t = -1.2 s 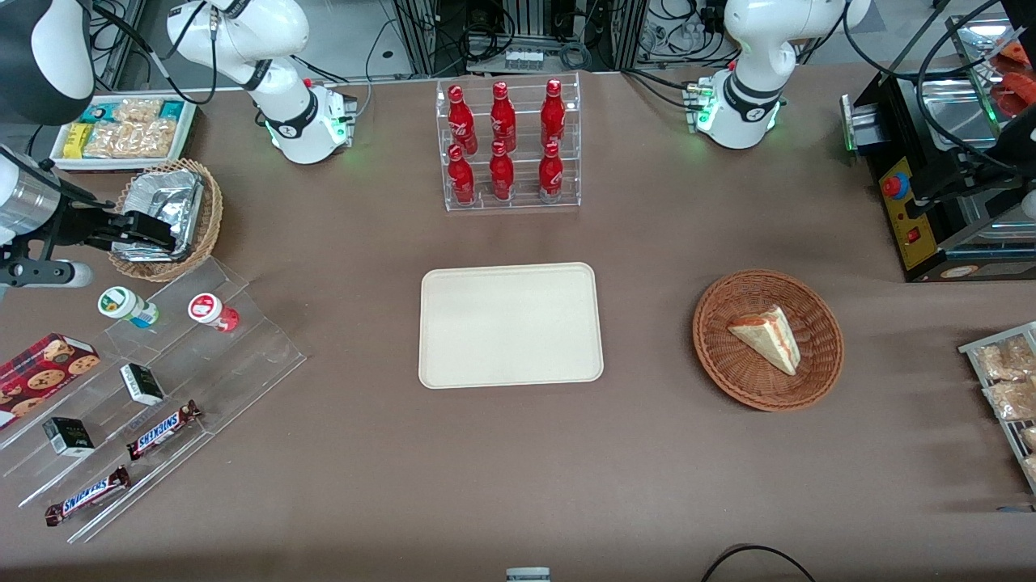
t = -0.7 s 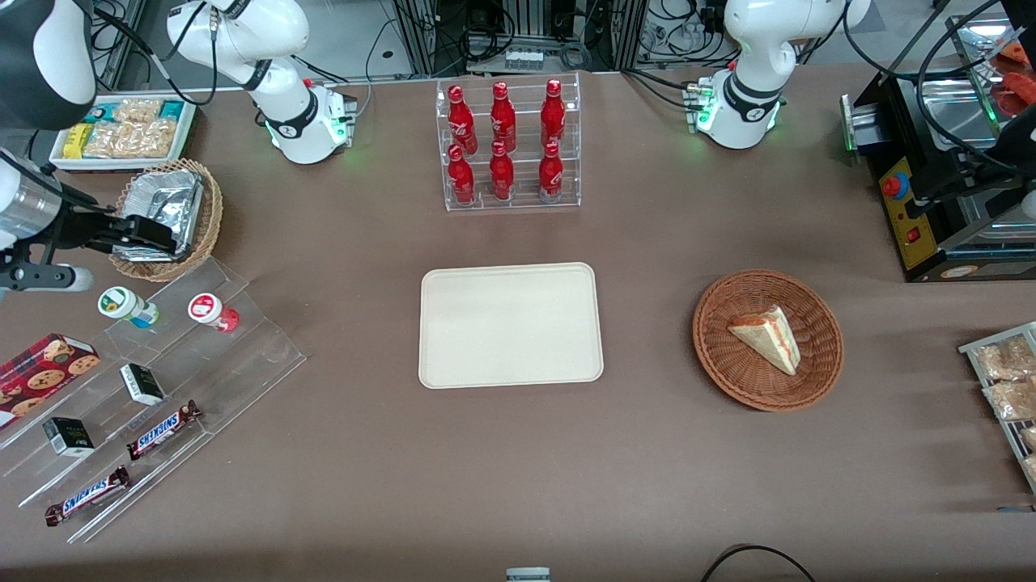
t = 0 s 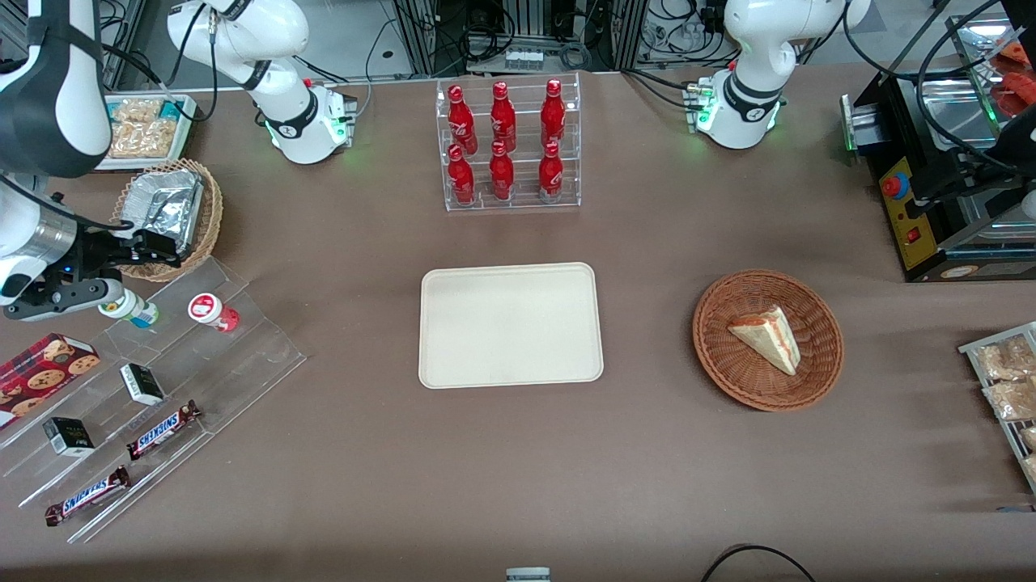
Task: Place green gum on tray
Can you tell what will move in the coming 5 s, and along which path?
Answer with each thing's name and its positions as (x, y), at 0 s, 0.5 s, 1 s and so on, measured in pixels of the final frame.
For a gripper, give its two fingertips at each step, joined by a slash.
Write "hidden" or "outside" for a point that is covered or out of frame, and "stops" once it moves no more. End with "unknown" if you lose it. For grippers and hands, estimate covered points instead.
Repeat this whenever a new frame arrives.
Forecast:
gripper: (123, 277)/(177, 264) (90, 311)/(138, 277) (72, 322)/(118, 286) (81, 317)/(125, 283) (90, 317)/(132, 284) (95, 320)/(136, 288) (108, 316)/(133, 296) (102, 305)/(129, 284) (187, 302)/(216, 284) (306, 289)/(337, 278) (407, 297)/(436, 291)

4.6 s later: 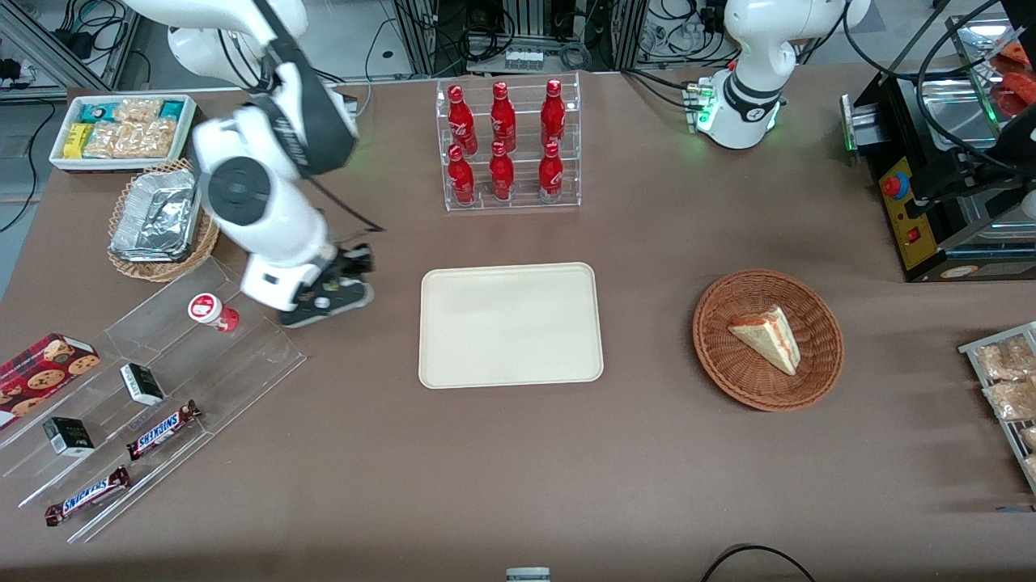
gripper: (330, 290)/(361, 279) (425, 300)/(455, 295) (486, 312)/(513, 310) (492, 320)/(519, 318) (491, 321)/(518, 320) (483, 323)/(525, 321) (484, 322)/(527, 318) (454, 292)/(501, 285) (408, 285)/(458, 276) (318, 302)/(371, 289) (198, 306)/(253, 294)

